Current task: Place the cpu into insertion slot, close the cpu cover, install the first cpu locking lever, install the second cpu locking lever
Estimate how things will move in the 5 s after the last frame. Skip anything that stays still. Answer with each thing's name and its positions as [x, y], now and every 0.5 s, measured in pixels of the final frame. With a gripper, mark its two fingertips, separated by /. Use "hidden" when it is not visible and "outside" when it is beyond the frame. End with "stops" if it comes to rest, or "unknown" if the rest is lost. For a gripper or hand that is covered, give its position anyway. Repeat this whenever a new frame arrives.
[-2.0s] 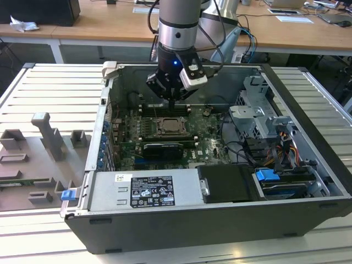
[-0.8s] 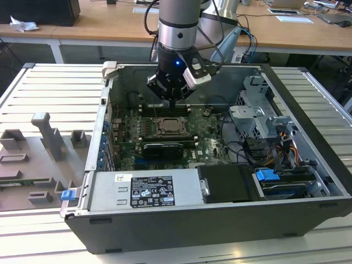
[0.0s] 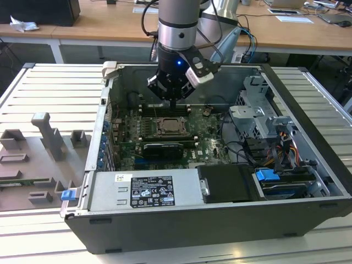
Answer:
gripper: [172, 111]/[172, 111] [171, 111]/[171, 111] [166, 112]/[166, 112] [159, 112]/[158, 112] [154, 112]/[154, 112] [151, 112]/[151, 112] [150, 109]/[149, 109] [149, 108]/[149, 108] stops

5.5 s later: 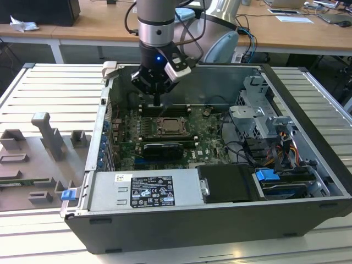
gripper: [157, 106]/[157, 106] [157, 106]/[157, 106] [159, 106]/[158, 106] [160, 105]/[160, 105] [163, 106]/[162, 106] [167, 109]/[167, 109] [168, 110]/[168, 110] [170, 111]/[170, 111] stops

